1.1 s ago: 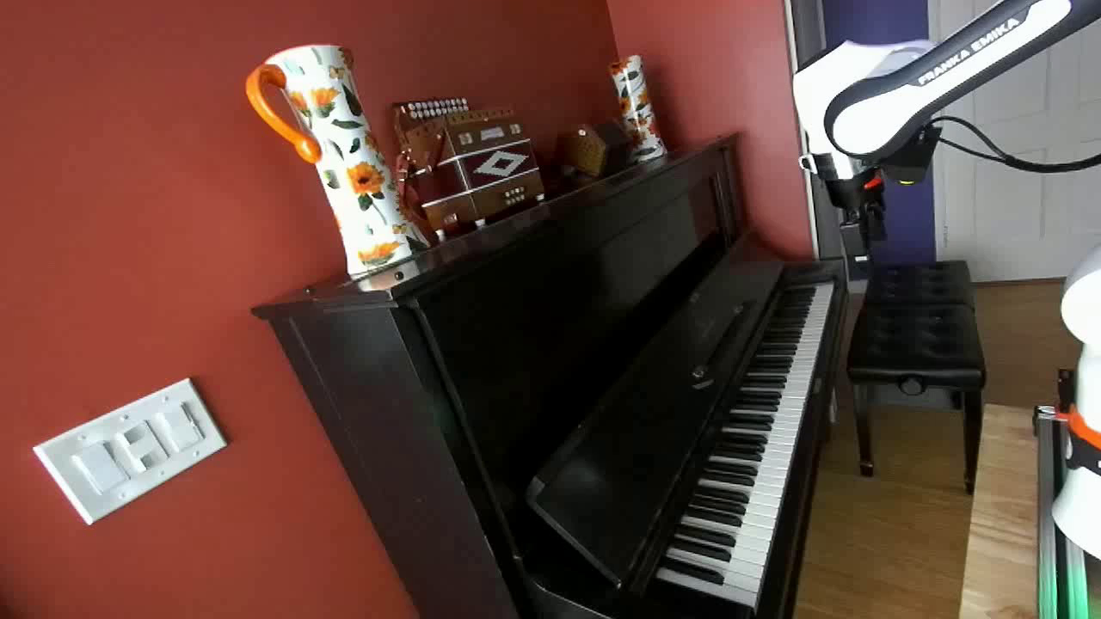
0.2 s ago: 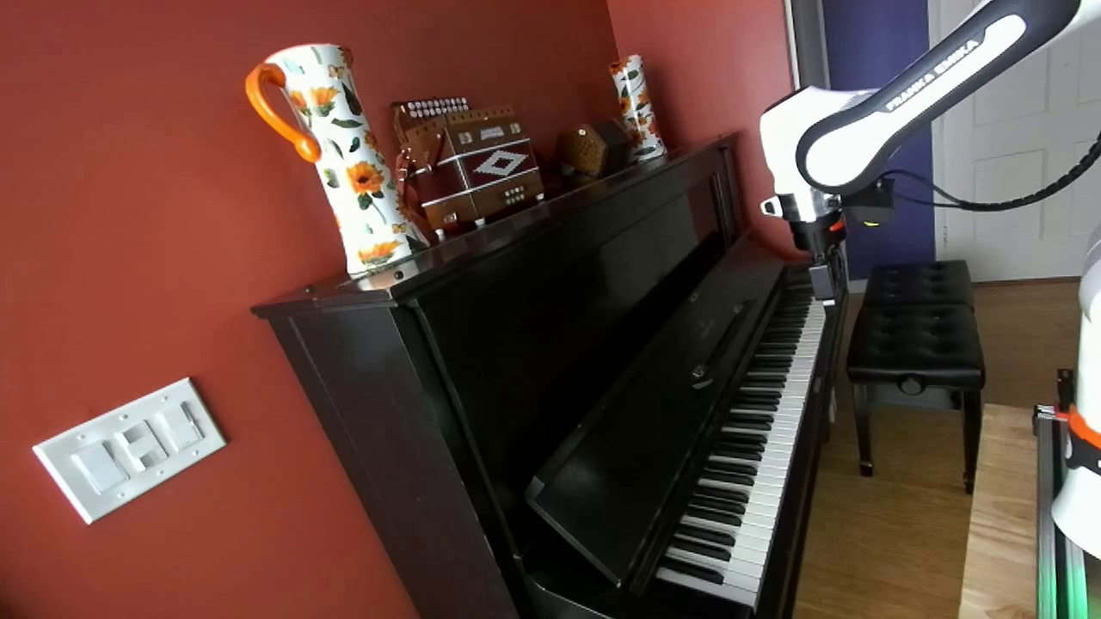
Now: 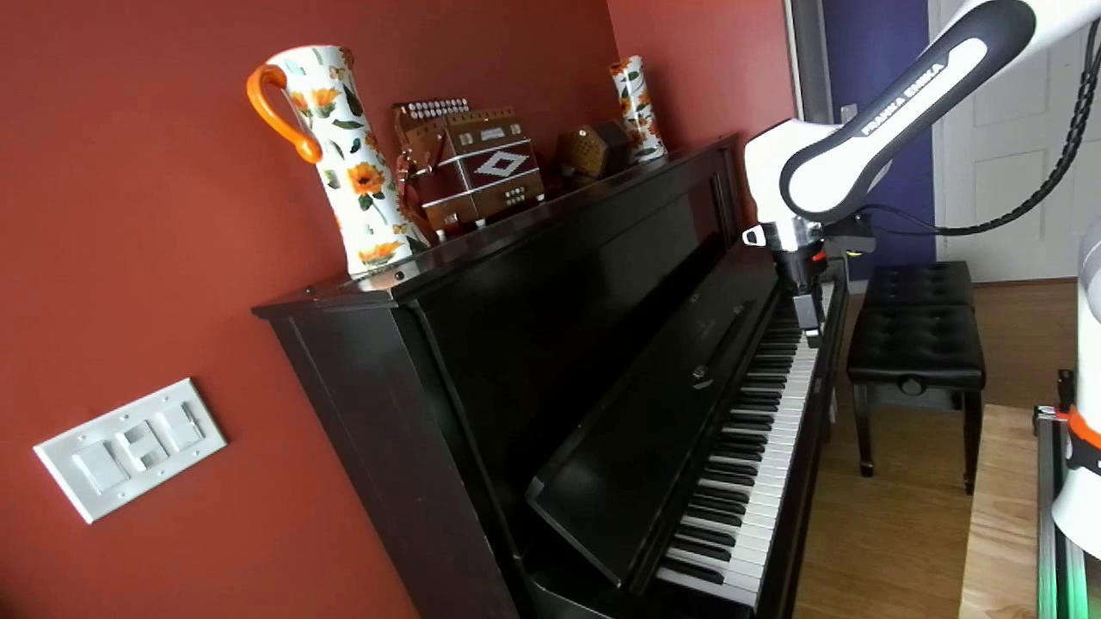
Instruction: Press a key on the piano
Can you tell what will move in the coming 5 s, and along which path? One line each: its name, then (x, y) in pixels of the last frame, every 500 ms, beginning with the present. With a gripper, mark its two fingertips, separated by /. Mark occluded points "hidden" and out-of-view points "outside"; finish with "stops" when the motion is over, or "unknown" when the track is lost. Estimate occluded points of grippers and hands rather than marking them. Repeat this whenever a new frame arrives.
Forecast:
gripper: (820, 321)/(819, 345) (807, 357)/(813, 379) (802, 359)/(807, 382) (796, 386)/(798, 409) (790, 413)/(789, 421) (780, 425)/(780, 425) stops

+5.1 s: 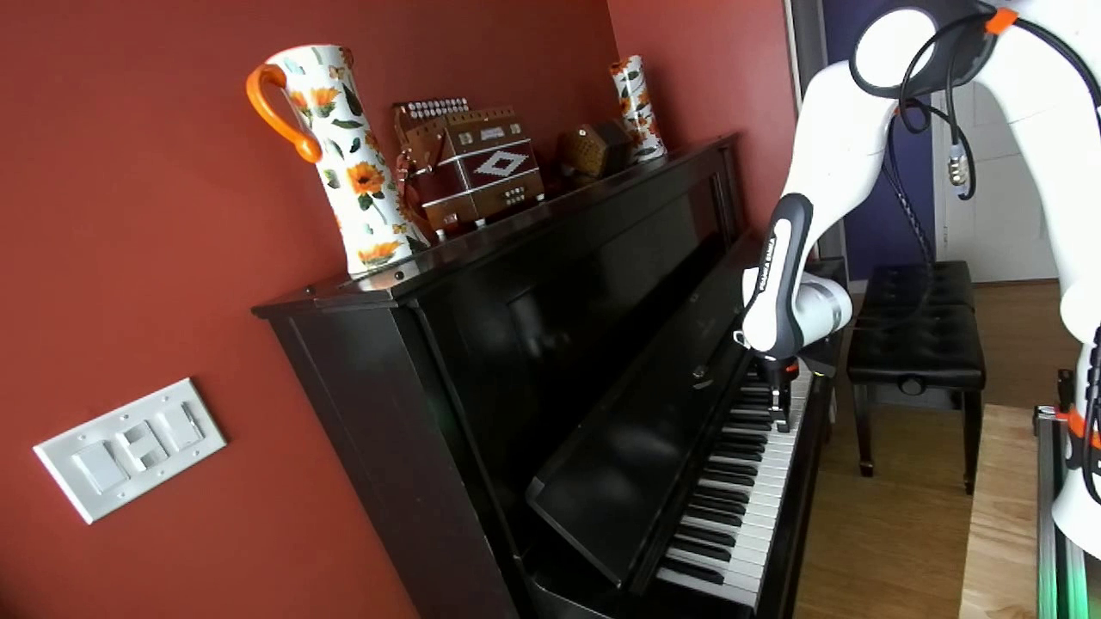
gripper: (785, 429)/(785, 430) (784, 432)/(784, 432) (785, 433)/(785, 433) (786, 435)/(786, 435) (786, 436)/(786, 436) (786, 433)/(786, 433) (782, 430)/(782, 431) (775, 420)/(775, 422) (772, 396)/(768, 412) (771, 369)/(766, 391) (777, 351)/(773, 372)

